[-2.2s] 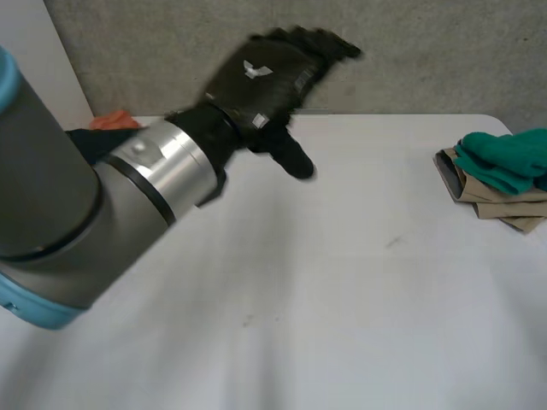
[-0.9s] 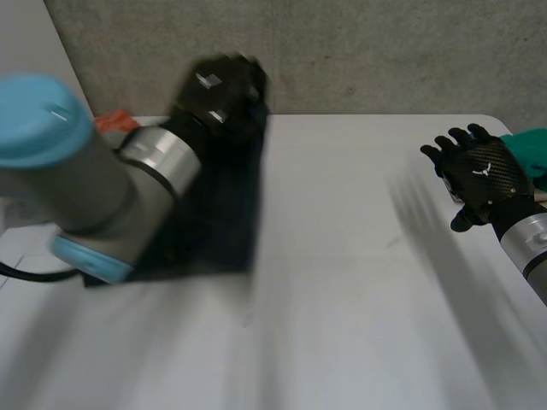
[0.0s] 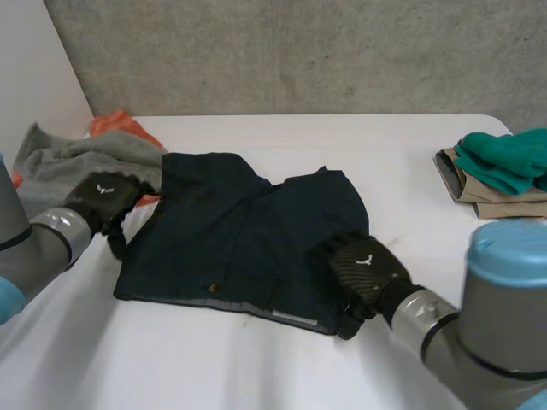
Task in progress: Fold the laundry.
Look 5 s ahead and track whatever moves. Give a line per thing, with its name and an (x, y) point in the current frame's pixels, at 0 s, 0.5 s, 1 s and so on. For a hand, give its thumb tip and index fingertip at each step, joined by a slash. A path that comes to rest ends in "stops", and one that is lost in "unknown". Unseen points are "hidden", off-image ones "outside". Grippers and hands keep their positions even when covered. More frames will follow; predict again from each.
dark navy shorts: (248, 243) (251, 238) (329, 217) (337, 230) (334, 217) (327, 202) (315, 206) (307, 218) (299, 231) (307, 252) (323, 239)
left robot hand: (121, 257)/(157, 192) (138, 273)/(155, 248) (318, 256)/(332, 232) (248, 252)/(267, 185) (214, 217)/(228, 164) (193, 173)/(202, 142) (188, 148)/(201, 117) (180, 233)/(199, 200) (172, 318)/(197, 283) (207, 275)/(227, 242) (241, 191)/(257, 133)
right robot hand: (342, 336)/(311, 253) (338, 302)/(324, 270) (393, 151)/(385, 125) (434, 237)/(418, 172) (442, 233)/(423, 180) (445, 198)/(424, 166) (457, 152)/(435, 121) (445, 203)/(421, 172) (433, 253)/(408, 223) (434, 266)/(410, 239) (430, 218)/(409, 176)

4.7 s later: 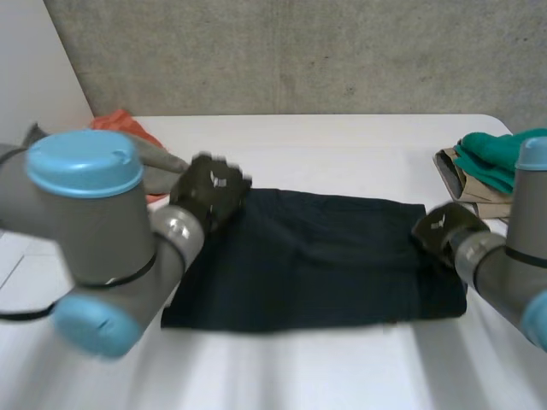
dark navy shorts: (315, 262) (328, 224) (325, 224) (323, 240) (322, 250) (322, 250) (322, 250) (353, 233) (435, 191) (513, 150) (516, 151)
left robot hand: (232, 224)/(248, 193) (247, 169)/(263, 93) (237, 199)/(255, 120) (235, 192)/(253, 101) (258, 220)/(277, 135) (286, 245)/(312, 173) (283, 212)/(328, 128) (303, 215)/(363, 118) (314, 207)/(375, 102) (326, 200)/(388, 87) (348, 213)/(417, 95)
right robot hand: (438, 261)/(415, 237) (425, 190)/(405, 135) (438, 260)/(419, 232) (380, 256)/(335, 198) (357, 257)/(312, 186) (380, 256)/(352, 187) (370, 271)/(337, 199) (378, 285)/(347, 224) (459, 227)/(432, 185) (537, 173)/(515, 148) outside

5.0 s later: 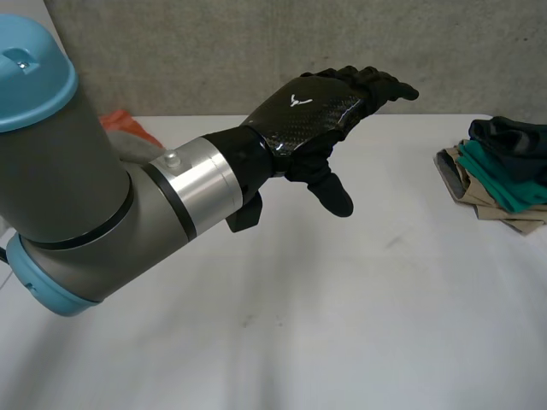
gray towel: (94, 173) (94, 173) (94, 173) (126, 155) (234, 138) (239, 155) (252, 163) (265, 170) (278, 178) (290, 237) (288, 236)
left robot hand: (348, 213)/(417, 95) (162, 82)/(162, 0) (87, 191)/(99, 138) (122, 117)/(127, 91) (205, 47)/(219, 18) (228, 53)/(239, 20) (207, 86)/(217, 56) (185, 118)/(195, 91) (164, 151)/(173, 126) (195, 229)/(206, 185) (218, 293)/(232, 258)
right robot hand: outside outside (450, 231)/(415, 155) (463, 235)/(434, 155) (413, 224)/(401, 154) (336, 203)/(323, 171) (354, 183)/(341, 152) (371, 163)/(358, 133) (389, 143)/(376, 114) (361, 248)/(344, 220) (361, 255)/(342, 226)

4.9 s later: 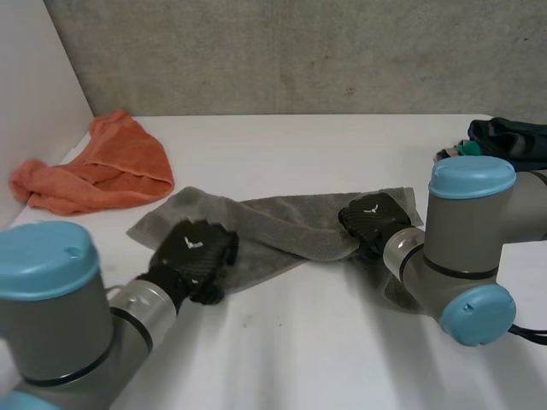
gray towel: (288, 237) (288, 233) (285, 181) (296, 208) (292, 92) (294, 199) (302, 206) (308, 231) (316, 249) (325, 240) (335, 244)
left robot hand: (218, 297)/(232, 260) (218, 276)/(231, 249) (159, 151)/(168, 120) (183, 162)/(191, 135) (160, 89)/(170, 58) (172, 251)/(182, 226) (134, 243)/(145, 217) (101, 244)/(116, 215) (156, 222)/(171, 197) (181, 196)/(200, 138) (171, 209)/(191, 140)
right robot hand: (361, 254)/(342, 225) (362, 261)/(342, 231) (427, 158)/(402, 122) (423, 167)/(405, 144) (429, 89)/(413, 58) (421, 253)/(409, 209) (483, 230)/(461, 196) (540, 217)/(511, 189) (476, 223)/(458, 202) (468, 211)/(442, 150) (451, 203)/(424, 152)

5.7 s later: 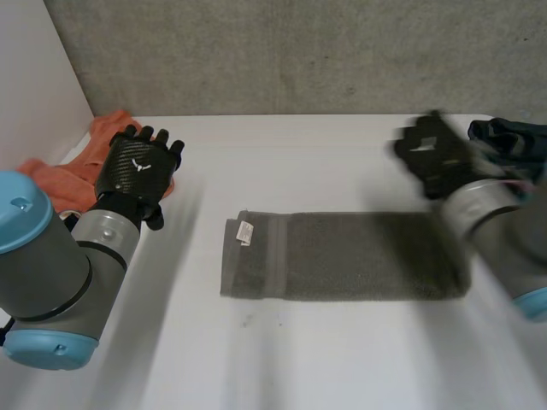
dark navy shorts: (516, 151) (516, 151) (516, 151) (516, 151) (516, 151) (516, 151) (516, 151) (516, 151) (516, 151) (515, 164) (515, 164)
gray towel: (350, 249) (315, 250) (312, 254) (293, 261) (293, 261) (293, 261) (351, 197) (423, 116) (496, 36) (518, 136) (520, 137)
left robot hand: (157, 226)/(179, 143) (176, 226)/(202, 140) (216, 230)/(247, 144) (208, 236)/(233, 150) (262, 286)/(271, 210) (264, 231)/(292, 146) (269, 207)/(309, 113) (278, 197)/(326, 97) (287, 187)/(344, 80) (293, 213)/(349, 111) (299, 199)/(356, 87)
right robot hand: (427, 191)/(400, 154) (289, 313)/(245, 279) (379, 292)/(353, 257) (273, 310)/(228, 265) (318, 294)/(290, 232) (333, 284)/(300, 210) (390, 215)/(361, 152) (460, 131)/(437, 85) (530, 46)/(513, 17) outside outside

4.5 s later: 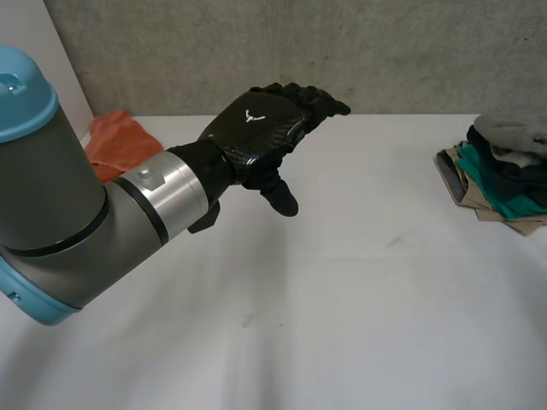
orange towel: (103, 170) (103, 170) (103, 170) (103, 170) (140, 206) (188, 252) (235, 297) (235, 297) (239, 288) (251, 289) (258, 290)
left robot hand: (293, 213)/(349, 111) (299, 199)/(356, 87) (93, 173)/(118, 110) (102, 198)/(120, 161) (124, 227)/(144, 185) (150, 256)/(173, 204) (175, 285)/(202, 222) (209, 366)/(232, 315) (166, 268)/(178, 237) (210, 324)/(230, 286) (237, 357)/(261, 314)
right robot hand: outside outside (433, 161)/(411, 71) (416, 231)/(387, 151) (396, 251)/(358, 178) (375, 258)/(328, 191) (355, 266)/(297, 204) (296, 287)/(225, 249) (328, 215)/(300, 190) (365, 244)/(337, 217) (387, 261)/(360, 232)

